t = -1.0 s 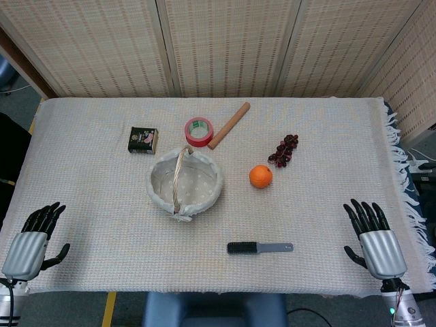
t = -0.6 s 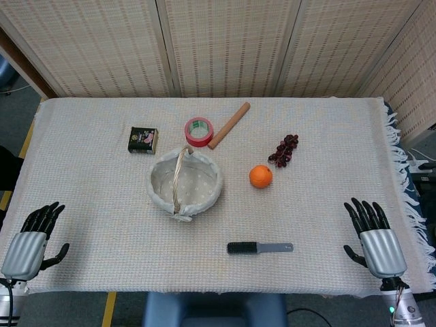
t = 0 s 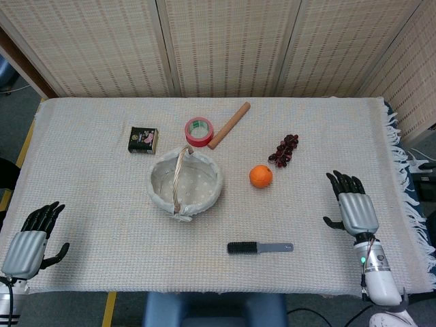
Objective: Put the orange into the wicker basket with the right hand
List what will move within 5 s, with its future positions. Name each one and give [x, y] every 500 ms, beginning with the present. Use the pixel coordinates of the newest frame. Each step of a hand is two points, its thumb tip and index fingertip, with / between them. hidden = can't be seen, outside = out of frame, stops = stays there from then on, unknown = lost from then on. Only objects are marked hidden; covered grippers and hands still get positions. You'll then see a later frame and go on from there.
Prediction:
orange: [261, 176] [261, 176] [261, 176] [256, 182] [243, 178] [213, 177] [205, 183] [203, 181] [199, 183] stops
right robot hand: [324, 218]/[327, 174] [268, 203]/[266, 163] [254, 196]/[253, 158] [247, 192]/[247, 157] [233, 188]/[233, 156] [202, 187]/[200, 157] [195, 193]/[193, 166] [194, 191]/[189, 154] [204, 193]/[198, 150] [257, 211]/[249, 166] [314, 233]/[306, 189]

